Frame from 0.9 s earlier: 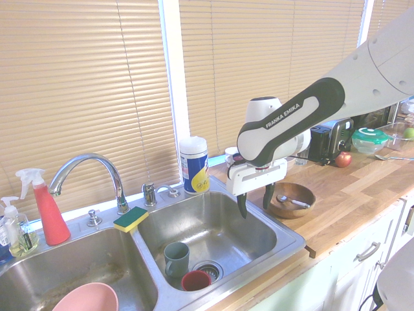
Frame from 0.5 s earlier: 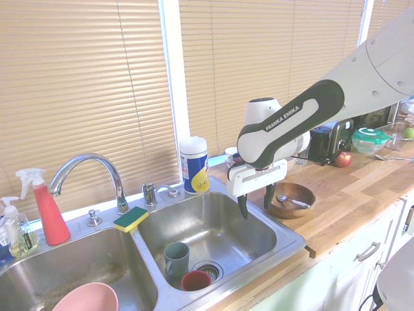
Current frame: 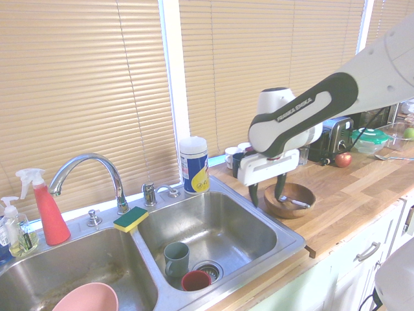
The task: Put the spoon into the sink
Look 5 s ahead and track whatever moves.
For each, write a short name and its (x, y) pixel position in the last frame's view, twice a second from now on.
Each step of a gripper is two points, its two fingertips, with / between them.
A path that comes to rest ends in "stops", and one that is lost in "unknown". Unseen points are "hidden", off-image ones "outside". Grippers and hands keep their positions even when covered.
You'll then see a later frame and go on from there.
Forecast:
metal spoon: (293, 201) (293, 201) (293, 201) (293, 201) (293, 201) (292, 201) (290, 201) (288, 201) (289, 198) (286, 187) (263, 177)
robot gripper: (256, 207)/(277, 199) (279, 199)/(299, 193) (285, 203)/(305, 199) (290, 207)/(309, 205) (289, 208)/(304, 205) (289, 209)/(299, 205) (288, 209)/(297, 206) (288, 209)/(295, 206) (290, 206)/(296, 204) (286, 195)/(293, 194) (264, 186)/(270, 184)

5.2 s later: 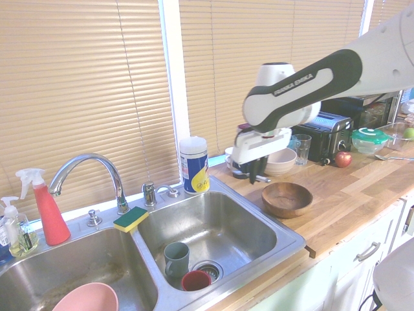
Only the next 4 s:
metal spoon: (250, 175) (218, 206) (210, 228) (208, 238) (206, 249) (204, 259) stops
robot gripper: (252, 183)/(258, 181) (221, 215)/(227, 212) (213, 236)/(219, 233) (211, 246)/(217, 243) (209, 256)/(215, 252) (207, 265)/(213, 261) (207, 265)/(213, 261) (208, 262)/(217, 255) (209, 259)/(222, 250)

